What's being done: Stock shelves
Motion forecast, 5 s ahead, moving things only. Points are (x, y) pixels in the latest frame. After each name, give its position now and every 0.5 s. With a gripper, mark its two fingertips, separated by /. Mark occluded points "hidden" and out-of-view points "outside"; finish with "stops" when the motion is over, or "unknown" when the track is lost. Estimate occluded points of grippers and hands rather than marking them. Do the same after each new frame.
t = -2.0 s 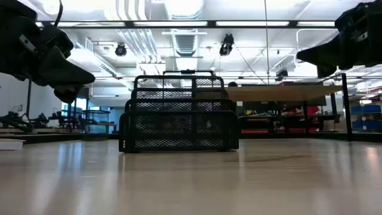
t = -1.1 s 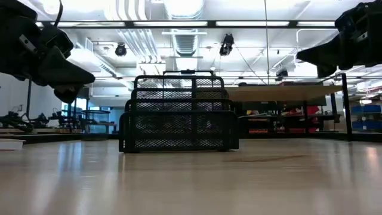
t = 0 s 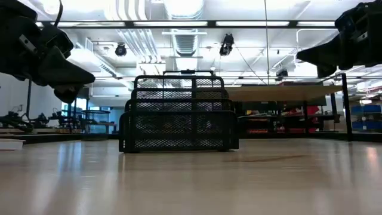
right gripper: (297, 56)/(320, 77) (297, 49)/(320, 77) (297, 42)/(320, 78) (297, 36)/(320, 78) (296, 26)/(312, 67) (295, 17)/(305, 57) (304, 10)/(308, 47) (329, 6)/(328, 41) (353, 2)/(348, 34) (361, 10)/(360, 39) (355, 13)/(357, 44)

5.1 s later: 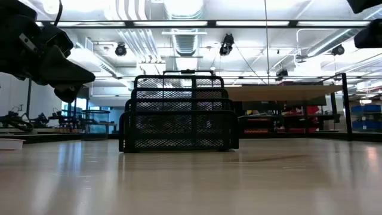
white textured pot: hidden hidden hidden (377, 98) (353, 101) (338, 105) (327, 108) (322, 109) stops
right gripper: (355, 12)/(356, 44) (347, 11)/(346, 43) (362, 46)/(353, 61) (368, 76)/(353, 76) (341, 81)/(328, 82) (320, 87)/(310, 87) (308, 90)/(300, 90) (303, 83)/(295, 84) (300, 70)/(292, 72) (311, 81)/(303, 82) (313, 93)/(306, 93)

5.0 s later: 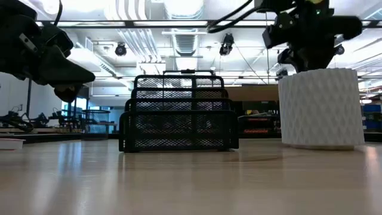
white textured pot: (321, 109) (321, 109) (318, 108) (312, 106) (306, 90) (293, 68) (278, 50) (278, 41) (282, 50) (289, 62) (289, 66)
right gripper: (313, 93)/(306, 93) (315, 101)/(299, 101) (316, 103)/(295, 103) (315, 103)/(293, 103) (310, 87)/(288, 88) (296, 64)/(279, 67) (282, 44)/(269, 48) (284, 36)/(269, 41) (290, 47)/(272, 50) (298, 60)/(279, 62) (298, 65)/(279, 65)

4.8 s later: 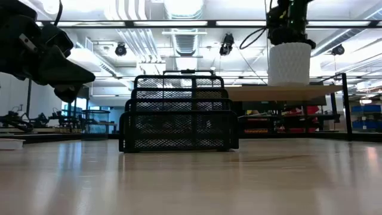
right gripper: (298, 64)/(279, 64) (297, 66)/(278, 66) (296, 68)/(279, 68) (294, 66)/(281, 66) (291, 64)/(284, 64) (288, 54)/(281, 54) (284, 43)/(279, 43) (273, 31)/(270, 31) (263, 15)/(260, 15) (261, 5)/(258, 4) outside

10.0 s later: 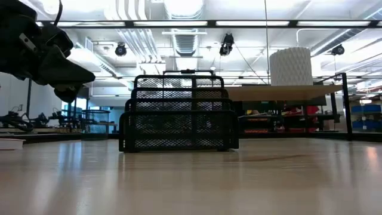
green plant in white planter: hidden hidden hidden hidden hidden (380, 96) (364, 92) (359, 94) stops
right gripper: outside outside outside outside (381, 116)/(381, 119) (380, 118)/(347, 121) (343, 118)/(325, 121) (328, 121)/(318, 122) (287, 121)/(286, 113) (225, 65)/(236, 78) (227, 36)/(251, 38)

